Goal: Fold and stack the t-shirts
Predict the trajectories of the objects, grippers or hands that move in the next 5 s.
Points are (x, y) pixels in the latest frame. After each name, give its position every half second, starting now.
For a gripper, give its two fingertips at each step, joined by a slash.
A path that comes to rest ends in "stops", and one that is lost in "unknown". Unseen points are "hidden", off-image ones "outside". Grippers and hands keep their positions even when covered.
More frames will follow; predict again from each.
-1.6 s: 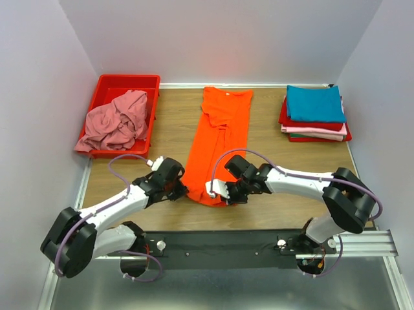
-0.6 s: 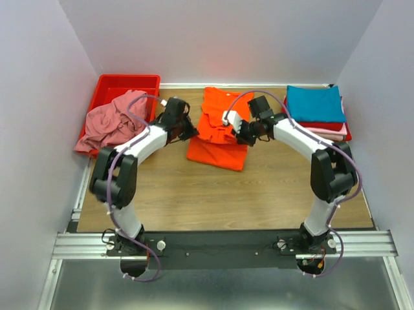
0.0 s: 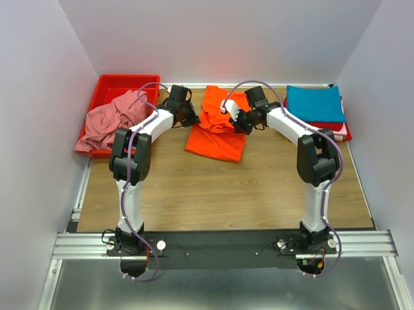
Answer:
robot's left gripper: (199, 122)/(199, 122) (200, 122)/(200, 122) (199, 121)/(199, 121) (199, 121)/(199, 121) (199, 118)/(199, 118) (191, 112)/(201, 106) (174, 94)/(184, 91) (153, 111)/(155, 111) (152, 121)/(164, 122) (171, 137)/(182, 136) (175, 137)/(188, 137)
robot's right gripper: (236, 132)/(236, 132) (235, 129)/(235, 129) (235, 127)/(235, 127) (234, 125)/(234, 125) (235, 124)/(235, 123) (235, 115)/(244, 105) (223, 122)/(224, 121) (201, 123)/(201, 123) (208, 114)/(217, 107) (225, 128)/(234, 110) (246, 173)/(252, 156)

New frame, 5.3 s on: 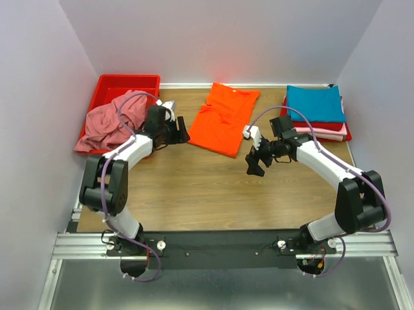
orange t-shirt: (223, 120) (223, 120) (223, 121) (214, 136) (211, 150) (211, 152) (210, 152) (209, 152) (209, 151) (209, 152) (212, 156)
robot's left gripper: (177, 139)/(189, 138) (182, 133)/(194, 132) (191, 140)/(191, 140) (193, 169)/(193, 169) (196, 185)/(202, 185) (175, 130)/(196, 140) (202, 183)/(205, 202) (205, 186)/(205, 206) (203, 180)/(204, 194) (204, 188)/(204, 188) (211, 190)/(211, 190)
robot's right gripper: (247, 172)/(253, 155) (248, 173)/(254, 157) (249, 173)/(255, 156) (250, 174)/(256, 157) (251, 181)/(253, 162) (249, 180)/(245, 159) (245, 187)/(239, 172) (244, 183)/(241, 175) (244, 181)/(242, 176) (245, 179)/(244, 176) (247, 173)/(247, 173)

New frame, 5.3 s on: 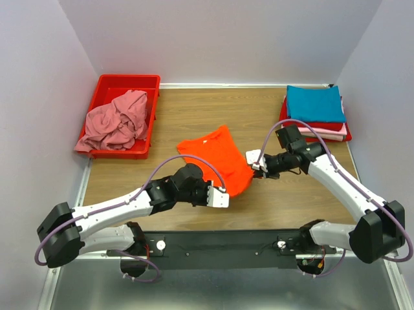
orange t-shirt: (217, 161) (217, 158) (211, 149) (207, 139) (203, 133) (201, 129) (200, 125) (199, 122) (196, 120) stops
robot's left gripper: (216, 195)/(216, 195) (206, 169)/(206, 169) (189, 144)/(189, 144) (185, 132)/(185, 132) (180, 125)/(180, 125) (176, 119)/(176, 119) (175, 113)/(175, 113) (174, 111)/(174, 111) (155, 89)/(172, 95) (140, 86)/(162, 90) (148, 119)/(168, 125)
robot's right gripper: (253, 175)/(253, 175) (237, 143)/(237, 143) (224, 125)/(224, 125) (218, 115)/(218, 115) (216, 107)/(216, 107) (212, 106)/(212, 106) (212, 102)/(212, 102) (210, 102)/(210, 102) (202, 97)/(218, 90) (211, 104)/(225, 104) (205, 115)/(217, 116)

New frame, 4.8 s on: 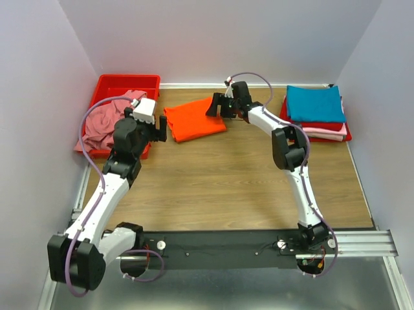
orange t-shirt: (195, 120) (195, 122) (197, 126) (210, 130) (217, 131) (224, 130) (238, 120) (254, 109) (266, 103) (276, 100) (283, 98)
robot's left gripper: (145, 116)/(165, 121) (154, 122)/(173, 128) (167, 122)/(182, 124) (194, 135)/(197, 134) (198, 145)/(198, 145) (191, 149)/(193, 148) (180, 125)/(183, 124) (170, 126)/(173, 126) (168, 132)/(171, 132) (166, 132)/(169, 132) (164, 131)/(168, 132)
robot's right gripper: (206, 114)/(219, 115) (204, 120)/(211, 122) (207, 127)/(207, 127) (229, 129)/(229, 129) (232, 131)/(232, 131) (240, 126)/(240, 126) (249, 115)/(249, 115) (264, 97)/(264, 97) (276, 90)/(276, 90) (287, 86)/(287, 86) (293, 85)/(293, 85)

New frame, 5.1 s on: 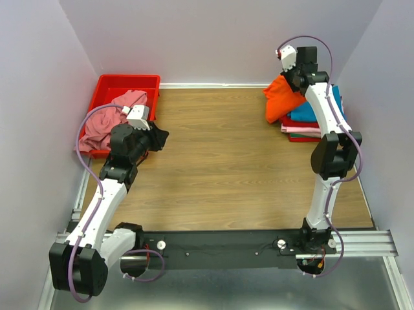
orange t-shirt: (285, 98) (295, 91) (306, 84) (312, 86) (315, 93) (317, 97) (317, 98) (320, 99) (323, 100) stops
robot's right gripper: (295, 84)/(295, 84) (302, 77)/(302, 77) (316, 72)/(316, 72) (335, 78)/(335, 78) (332, 91)/(332, 91) (330, 93)/(342, 89) (316, 92)/(336, 85) (282, 94)/(300, 89) (286, 107)/(297, 102) (296, 101)/(297, 101) (303, 90)/(304, 90)

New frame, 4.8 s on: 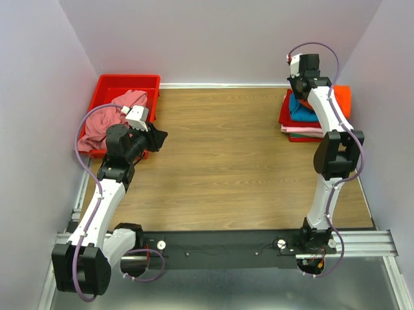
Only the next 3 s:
orange t-shirt: (325, 100) (321, 98) (319, 102) (312, 102) stops
robot's left gripper: (163, 131)/(166, 132) (163, 131)/(167, 132) (164, 133)/(167, 133) (164, 133)/(167, 133) (164, 133)/(167, 134) (152, 114)/(166, 117) (127, 109)/(150, 110)
robot's right gripper: (299, 95)/(300, 95) (302, 93)/(303, 93) (288, 111)/(299, 105) (297, 101)/(297, 101) (291, 119)/(292, 119) (294, 102)/(317, 93) (314, 112)/(338, 118)

